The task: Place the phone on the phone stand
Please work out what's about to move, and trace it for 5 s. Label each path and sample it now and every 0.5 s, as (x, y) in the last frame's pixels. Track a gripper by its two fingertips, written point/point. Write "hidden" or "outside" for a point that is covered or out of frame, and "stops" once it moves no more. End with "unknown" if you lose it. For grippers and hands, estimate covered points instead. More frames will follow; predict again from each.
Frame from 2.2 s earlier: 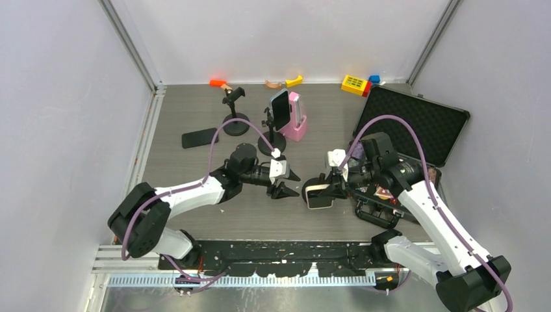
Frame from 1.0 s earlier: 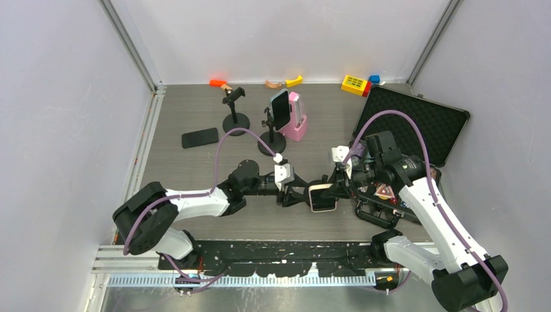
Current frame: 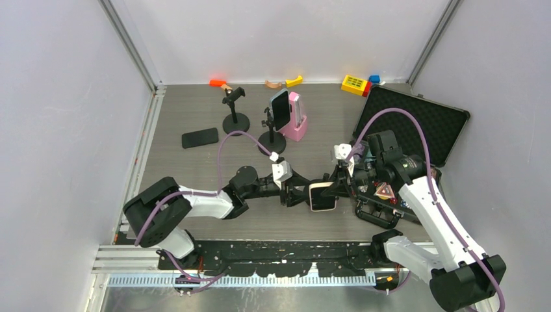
white-edged smartphone: (322, 196) (321, 194) (319, 191) (319, 185) (319, 179) (315, 172) (313, 169) (311, 166) (308, 167) stops
black round-base phone stand: (319, 190) (319, 189) (319, 188) (319, 186) (319, 184) (319, 180) (320, 176) (321, 173) stops
robot's left gripper: (312, 182)/(315, 194) (314, 180)/(316, 187) (313, 176)/(315, 182) (311, 172)/(313, 176) (309, 167)/(311, 169) (307, 160)/(308, 162) (303, 156)/(305, 158) (302, 159)/(303, 160) (300, 160)/(302, 161) (297, 161)/(298, 162) (296, 160)/(296, 160)
robot's right gripper: (321, 193)/(321, 189) (320, 190)/(320, 186) (320, 186)/(319, 182) (322, 180)/(322, 177) (325, 173)/(326, 170) (324, 167)/(326, 164) (320, 164)/(322, 161) (316, 164)/(318, 161) (310, 164)/(312, 161) (302, 160)/(304, 157) (306, 156)/(308, 153)

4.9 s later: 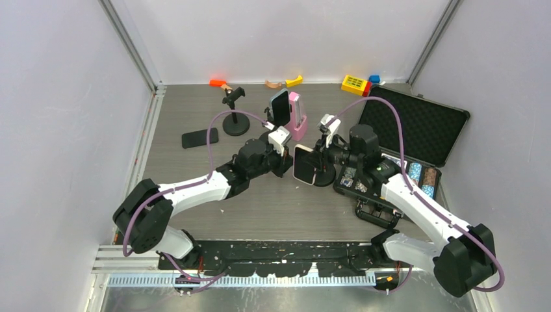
white-edged smartphone: (305, 165) (310, 161) (312, 169) (319, 185) (325, 201) (325, 201) (325, 201) (324, 202) (317, 206) (310, 208) (302, 203)
black round-base phone stand: (322, 170) (323, 168) (321, 171) (322, 184) (322, 197) stops
robot's left gripper: (296, 160)/(296, 161) (298, 161)/(298, 161) (294, 153)/(300, 163) (297, 163)/(298, 182) (298, 167)/(294, 188) (311, 189)/(307, 206) (316, 184)/(315, 199) (314, 185)/(314, 201) (315, 184)/(315, 200) (314, 186)/(314, 199) (306, 170)/(308, 188)
robot's right gripper: (304, 157)/(306, 154) (310, 153)/(312, 151) (310, 163)/(312, 160) (317, 177)/(317, 174) (324, 197)/(323, 193) (326, 201)/(326, 197) (326, 198)/(325, 194) (323, 195)/(322, 191) (318, 199)/(317, 196) (308, 207)/(307, 204) (300, 200)/(298, 197)

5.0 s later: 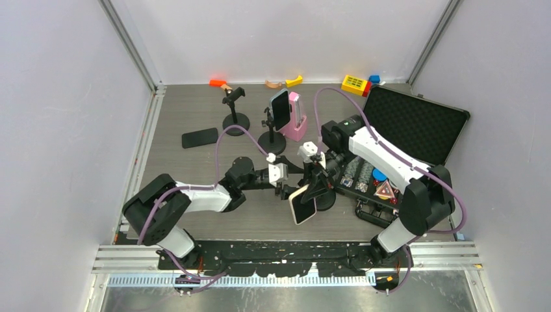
white-edged smartphone: (302, 204) (296, 191) (289, 178) (293, 161) (297, 145) (298, 145) (300, 145) (305, 146) (318, 142) (325, 139) (326, 140)
robot's left gripper: (307, 171)/(308, 189) (294, 148)/(298, 175) (276, 142)/(284, 169) (273, 143)/(281, 169) (296, 144)/(299, 160) (305, 158)/(305, 160) (306, 155)/(306, 157) (305, 148)/(305, 158) (293, 157)/(296, 179) (299, 173)/(303, 194) (303, 176)/(305, 189)
robot's right gripper: (300, 201)/(298, 198) (294, 184)/(292, 181) (286, 170)/(286, 166) (297, 141)/(299, 138) (295, 136)/(297, 133) (297, 136)/(298, 134) (297, 135)/(297, 133) (299, 135)/(300, 133) (317, 132)/(318, 130) (326, 127)/(327, 125) (325, 129)/(326, 127)

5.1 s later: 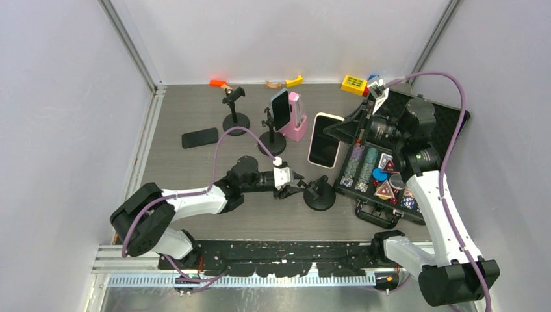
black round-base phone stand: (319, 193) (305, 192) (288, 184) (279, 179) (273, 178) stops
robot's left gripper: (304, 178)/(305, 189) (296, 183)/(297, 184) (271, 168)/(272, 169) (256, 162)/(257, 163) (254, 166)/(255, 167) (248, 175)/(249, 176) (243, 177)/(254, 191) (238, 170)/(251, 187) (247, 166)/(257, 179) (253, 163)/(258, 170) (255, 161)/(258, 166)
robot's right gripper: (325, 129)/(326, 127) (324, 130)/(325, 128) (323, 128)/(324, 126) (320, 130)/(321, 128) (320, 131)/(321, 129) (320, 133)/(321, 131) (320, 134)/(321, 133) (319, 134)/(320, 133) (319, 134)/(320, 133) (318, 138)/(319, 137) (318, 139)/(319, 137)

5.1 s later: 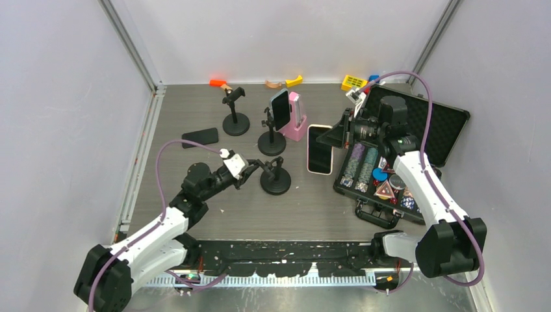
white-edged smartphone: (319, 149) (305, 146) (286, 146) (266, 154) (266, 162) (265, 169) (267, 168) (274, 166) (276, 167) (276, 166) (278, 161)
black round-base phone stand: (275, 177) (278, 172) (282, 168) (291, 171) (292, 173) (294, 175) (294, 175) (297, 177) (300, 177) stops
robot's left gripper: (255, 160)/(258, 164) (260, 158)/(262, 160) (270, 143)/(272, 145) (273, 147)/(274, 149) (276, 151)/(278, 153) stops
robot's right gripper: (318, 139)/(319, 137) (314, 137)/(315, 136) (286, 136)/(286, 133) (259, 147)/(259, 145) (260, 162)/(259, 159) (257, 168)/(256, 166) (259, 167)/(258, 164) (267, 166)/(265, 163) (270, 163)/(269, 160) (271, 164)/(270, 161) (273, 154)/(273, 151)

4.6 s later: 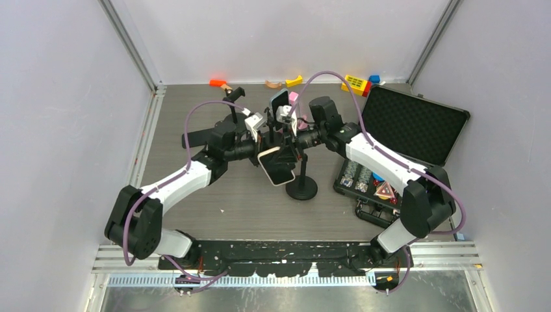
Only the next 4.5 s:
white-edged smartphone: (276, 165) (279, 160) (285, 158) (287, 157) (289, 156) (290, 154) (292, 153) stops
robot's left gripper: (279, 154)/(280, 155) (278, 152)/(279, 153) (279, 150)/(281, 152) (279, 149)/(281, 150) (279, 148)/(281, 150) (279, 146)/(281, 148) stops
robot's right gripper: (271, 161)/(271, 158) (275, 152)/(275, 150) (284, 150)/(285, 147) (288, 149)/(289, 146) (291, 147)/(293, 144) (293, 145)/(296, 142) (294, 143)/(296, 141) (295, 142)/(298, 140) stops

